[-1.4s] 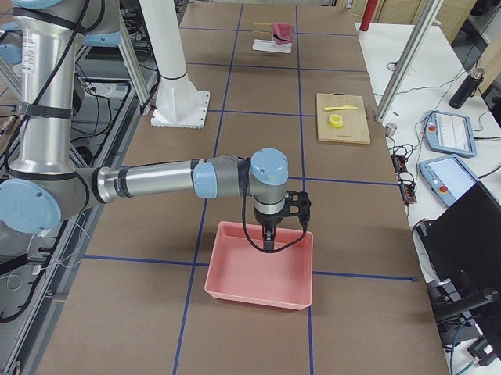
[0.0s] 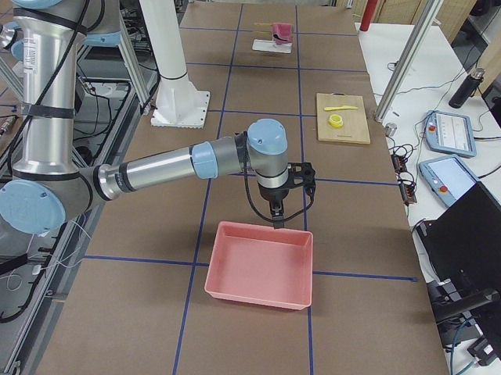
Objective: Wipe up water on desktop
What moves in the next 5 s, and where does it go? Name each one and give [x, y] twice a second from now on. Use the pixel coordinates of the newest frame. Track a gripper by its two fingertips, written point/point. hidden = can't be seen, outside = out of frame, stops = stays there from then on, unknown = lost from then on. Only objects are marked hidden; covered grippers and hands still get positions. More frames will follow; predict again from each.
pink cloth: [283, 33] [283, 33] [283, 33] [283, 33] [283, 33] [283, 33] [283, 33] [283, 33] [283, 33] [285, 29] [290, 21]
robot's left gripper: outside outside outside/[283, 1] [284, 12]/[283, 16] [287, 21]/[286, 25] [287, 25]/[286, 28] [287, 26]/[286, 28] [286, 26]/[286, 28] [286, 26]/[286, 28] [286, 27]/[286, 27] [289, 19]/[289, 19]

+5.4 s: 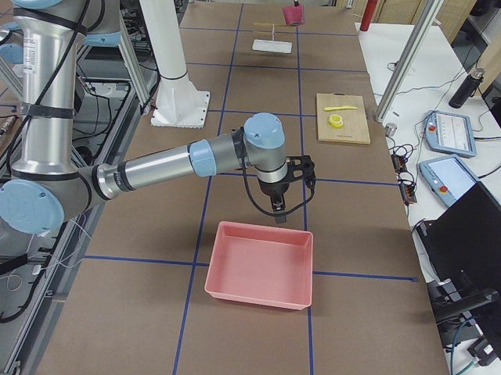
pink cloth: [294, 15] [297, 23] [299, 33] [295, 49] [291, 66] [285, 73] [277, 77] stops
robot's left gripper: [296, 9]/[296, 9] [303, 11]/[303, 11] [303, 28]/[303, 28] [301, 46]/[301, 46] [295, 59]/[295, 59] [285, 66]/[285, 66] [280, 70]/[280, 70] [277, 72]/[277, 72] [277, 72]/[277, 72] [281, 70]/[281, 70] [281, 71]/[281, 71]
robot's right gripper: [278, 195]/[282, 221] [279, 179]/[285, 203] [283, 145]/[292, 166] [288, 115]/[297, 132] [278, 94]/[287, 106] [270, 92]/[280, 98] [267, 91]/[277, 96] [265, 91]/[275, 95] stops

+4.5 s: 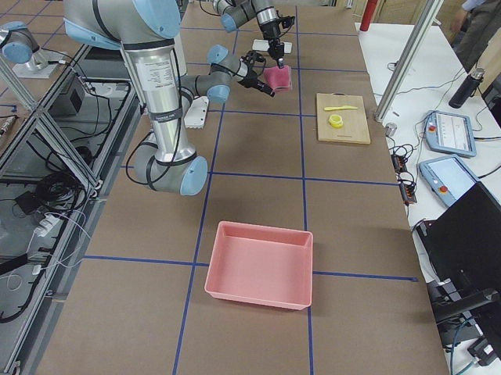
pink cloth: [278, 78] [276, 79] [275, 80] [273, 81] [270, 90] [266, 100] [267, 104] [276, 101] [281, 108] [285, 119] [280, 138]
robot's left gripper: [281, 70]/[281, 70] [281, 71]/[281, 71] [278, 73]/[278, 73] [277, 74]/[277, 74] [276, 74]/[277, 74] [279, 73]/[281, 73] [287, 63]/[291, 65] [301, 41]/[299, 49] [307, 4]/[302, 14] outside outside
robot's right gripper: [264, 91]/[274, 96] [263, 91]/[273, 96] [264, 91]/[273, 95] [266, 92]/[273, 94] [270, 93]/[270, 93] [272, 90]/[272, 90] [277, 88]/[277, 88] [285, 88]/[285, 88] [291, 94]/[291, 94] [294, 110]/[294, 111] [290, 135]/[291, 135]

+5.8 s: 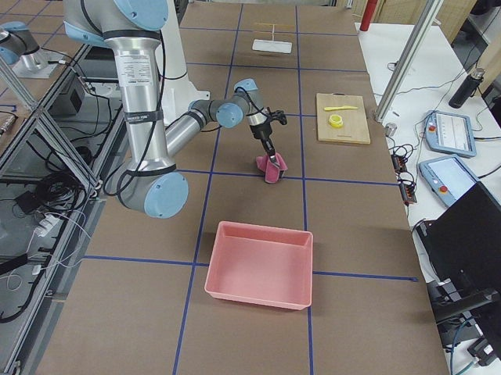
pink cloth: [272, 167] [269, 152] [266, 136] [263, 121] [258, 138] [252, 160] [253, 156] [257, 137] [262, 117] [261, 118] [256, 136]
robot's right gripper: [274, 162]/[274, 162] [269, 133]/[269, 134] [266, 102]/[266, 102] [261, 118]/[261, 119] [248, 141]/[248, 141] [243, 168]/[243, 168] [250, 153]/[250, 153] [257, 125]/[257, 125] [265, 100]/[265, 100] [263, 110]/[263, 110] [251, 136]/[251, 136]

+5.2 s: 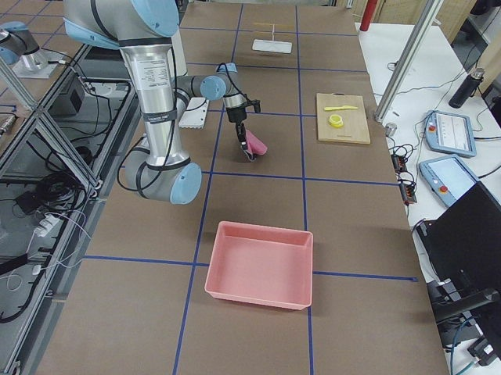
pink cloth: [254, 145] [269, 140] [284, 135] [282, 167] [255, 205] [224, 244] [227, 254] [232, 261] [237, 268] stops
robot's right gripper: [246, 150]/[246, 150] [254, 151]/[254, 152] [279, 131]/[279, 131] [282, 155]/[282, 156] [244, 211]/[244, 211] [215, 231]/[216, 232] [231, 226]/[235, 243] [234, 229]/[241, 256] [246, 243]/[253, 272] [263, 248]/[267, 277] [264, 242]/[267, 270]

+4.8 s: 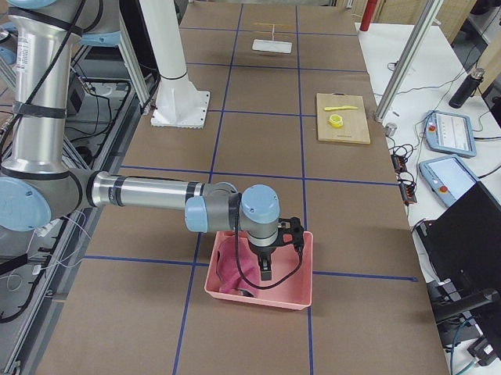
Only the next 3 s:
robot's right gripper: [263, 246]/[266, 274] [264, 238]/[266, 266] [257, 237]/[259, 264] stops

